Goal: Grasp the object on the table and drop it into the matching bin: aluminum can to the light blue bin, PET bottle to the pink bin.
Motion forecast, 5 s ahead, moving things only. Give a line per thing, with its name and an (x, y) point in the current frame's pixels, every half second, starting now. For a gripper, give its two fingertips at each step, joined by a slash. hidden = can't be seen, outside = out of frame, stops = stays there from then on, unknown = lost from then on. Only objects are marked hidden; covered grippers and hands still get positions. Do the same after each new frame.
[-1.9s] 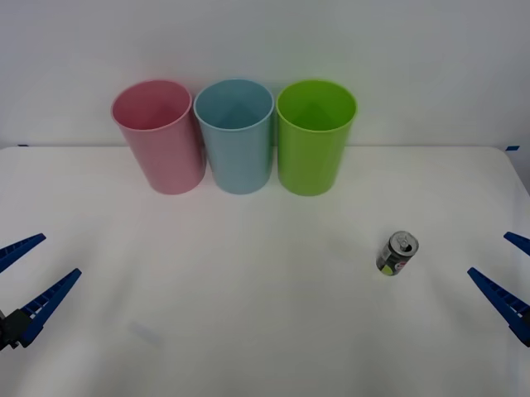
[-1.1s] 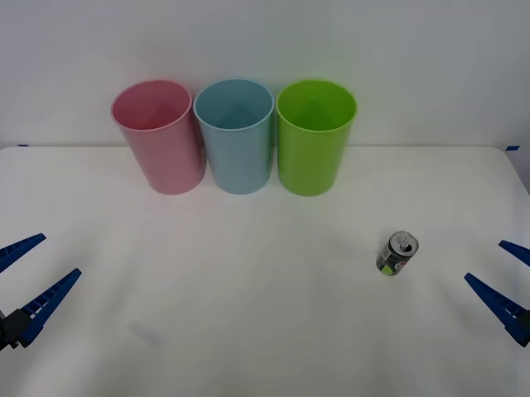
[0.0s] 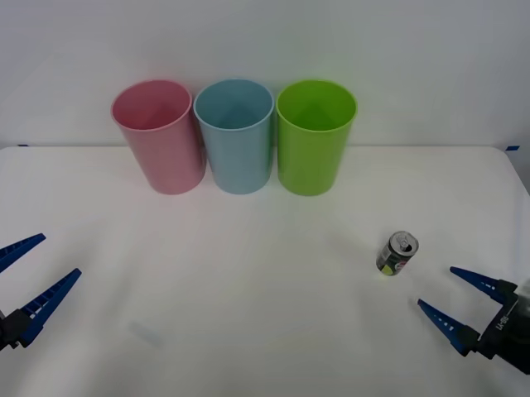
black aluminum soda can: (397, 253) (397, 253) (397, 253) (397, 253) (396, 254) (391, 255) (388, 250) (382, 238) (369, 222) (353, 195) (328, 151)
right gripper: (419, 301)/(450, 269) (397, 292)/(431, 263) (383, 280)/(419, 253) (370, 268)/(407, 242) (361, 257)/(396, 234) (371, 252)/(393, 241) (371, 248)/(390, 240) (364, 235)/(383, 228) (349, 221)/(371, 213) (332, 194)/(356, 186) (305, 151)/(330, 141)

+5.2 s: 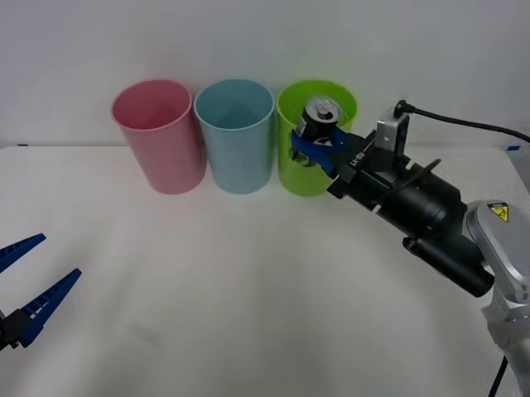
black aluminum soda can: (316, 131) (277, 104) (249, 84) (233, 75) (226, 72) (225, 71) hidden hidden hidden hidden hidden
right gripper: (292, 132)/(318, 121) (256, 104)/(279, 93) (230, 84)/(253, 74) (214, 74)/(236, 65) (208, 70)/(230, 61) (203, 73)/(234, 58) (202, 82)/(252, 57) (223, 95)/(278, 70) (271, 142)/(319, 107) (318, 188)/(359, 147) (362, 232)/(399, 186)

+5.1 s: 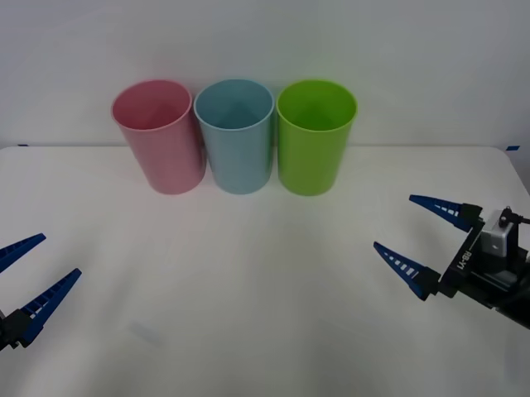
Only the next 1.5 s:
right gripper: (374, 244)/(410, 197) (399, 268)/(434, 222) (423, 292)/(458, 247) (443, 311)/(478, 267)

